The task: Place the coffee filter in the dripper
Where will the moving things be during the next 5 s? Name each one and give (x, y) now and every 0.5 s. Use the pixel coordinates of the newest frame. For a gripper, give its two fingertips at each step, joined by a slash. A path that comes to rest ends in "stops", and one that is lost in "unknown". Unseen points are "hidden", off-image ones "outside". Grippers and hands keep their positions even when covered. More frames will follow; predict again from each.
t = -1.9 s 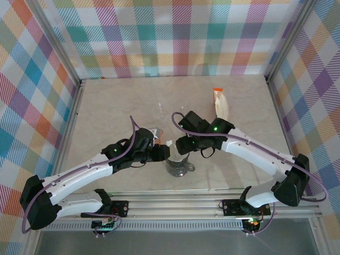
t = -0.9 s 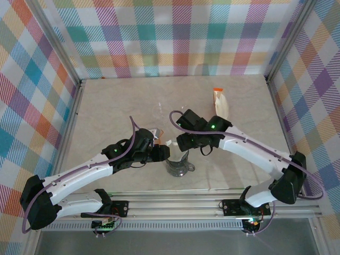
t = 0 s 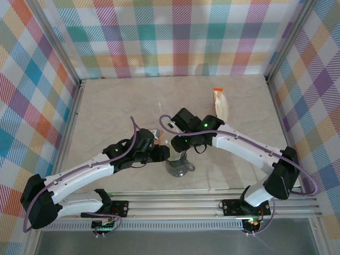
robot's right gripper: (176, 145)/(183, 140) (182, 143)/(187, 140) (185, 144)/(190, 142) (180, 144)/(192, 138) (177, 145)/(190, 138) (174, 144)/(186, 136) (175, 142)/(188, 134) (174, 145)/(187, 137) (175, 150)/(188, 142) (175, 151)/(188, 144) (176, 152)/(189, 145)

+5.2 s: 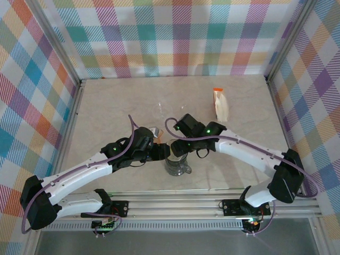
robot's left gripper: (161, 152)/(169, 151) (155, 149)/(167, 147) (149, 146)/(162, 145) (156, 149)/(167, 148) (160, 150)/(169, 150) (161, 151)/(169, 150) (163, 151)/(170, 151) (161, 152)/(171, 151) (151, 142)/(164, 139) (143, 147)/(158, 144) (146, 148)/(160, 147)
robot's right gripper: (176, 149)/(190, 142) (183, 141)/(199, 135) (194, 153)/(209, 148) (183, 149)/(197, 142) (176, 146)/(191, 137) (178, 143)/(191, 136) (180, 142)/(194, 135) (181, 138)/(196, 131) (186, 143)/(202, 137) (194, 152)/(209, 148) (180, 144)/(191, 137)

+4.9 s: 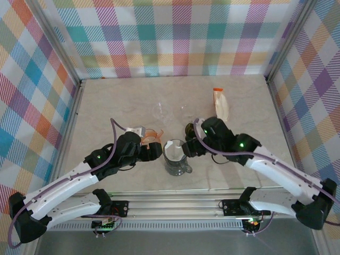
robot's left gripper: (146, 149)/(160, 147) (146, 148)/(159, 147) (145, 148)/(158, 147) (145, 148)/(158, 146) (145, 148)/(159, 146) (151, 144)/(163, 143) (151, 144)/(162, 143) (149, 143)/(160, 142) (149, 144)/(160, 143) (150, 146)/(163, 144) (154, 149)/(166, 147)
robot's right gripper: (184, 146)/(196, 140) (174, 143)/(182, 137) (175, 144)/(181, 139) (174, 147)/(181, 141) (174, 148)/(181, 143) (175, 146)/(181, 141) (173, 148)/(179, 143) (176, 149)/(177, 148) (178, 146)/(179, 146) (175, 147)/(188, 139) (177, 146)/(190, 139)

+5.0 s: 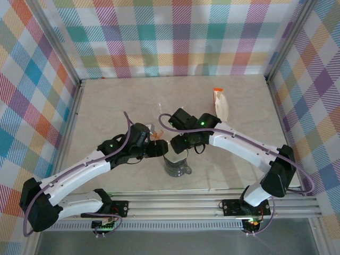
orange glass cup: (150, 140) (150, 140) (150, 140) (150, 140) (150, 140) (150, 140) (150, 140) (150, 140) (151, 141) (148, 146) (143, 154)
robot's left gripper: (154, 149)/(166, 147) (155, 150)/(165, 149) (155, 150)/(165, 149) (156, 150)/(165, 149) (155, 151)/(167, 149) (150, 139)/(163, 136) (136, 141)/(149, 138) (138, 145)/(149, 140) (145, 125)/(160, 123) (148, 131)/(161, 132) (137, 147)/(150, 147)
robot's right gripper: (177, 146)/(190, 139) (179, 144)/(192, 136) (174, 143)/(187, 136) (179, 143)/(192, 137) (178, 139)/(194, 132) (191, 143)/(207, 137) (197, 156)/(212, 151) (198, 165)/(212, 160) (199, 166)/(212, 162) (199, 168)/(212, 164) (196, 175)/(206, 170)

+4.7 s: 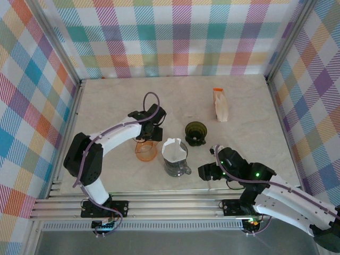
white paper coffee filter: (174, 150) (174, 150) (174, 150) (170, 147) (161, 137) (148, 125) (135, 113) stops
grey glass pitcher: (176, 159) (176, 159) (176, 159) (172, 156) (163, 147) (151, 136) (138, 124) stops
orange glass cup: (146, 149) (142, 157) (137, 164) (137, 164) (137, 164) (137, 164) (137, 164) (137, 164) (140, 162) (151, 161) (166, 163)
robot's left gripper: (144, 136)/(157, 137) (132, 150)/(146, 149) (125, 146)/(142, 140) (120, 152)/(136, 145) (117, 157)/(132, 149) (114, 163)/(127, 155) (114, 167)/(127, 159) (120, 170)/(133, 162) (122, 162)/(137, 155) (140, 160)/(154, 156) (158, 162)/(172, 161)
robot's right gripper: (200, 170)/(212, 165) (192, 178)/(201, 173) (185, 174)/(194, 171) (181, 170)/(189, 168) (169, 160)/(177, 159) (152, 145)/(160, 143) (143, 137)/(152, 135) (149, 146)/(159, 143) (163, 150)/(175, 146) (189, 140)/(202, 138) (192, 133)/(205, 132)

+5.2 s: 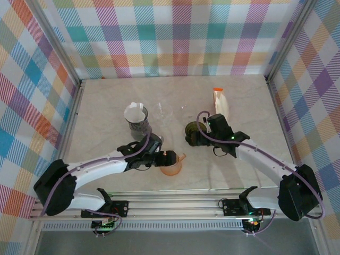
dark green dripper: (195, 133) (195, 133) (193, 134) (188, 137) (173, 151) (169, 153) stops
robot's left gripper: (159, 160)/(174, 159) (146, 154)/(163, 153) (143, 157)/(160, 155) (132, 157)/(150, 155) (126, 155)/(145, 152) stops
robot's right gripper: (195, 137)/(208, 136) (195, 141)/(205, 139) (199, 140)/(201, 139) (191, 150)/(193, 149) (180, 163)/(181, 162) (178, 162)/(179, 161) (176, 162)/(177, 161) (173, 159)/(175, 158) (175, 162)/(176, 161) (170, 168)/(181, 159) (178, 157)/(191, 148)

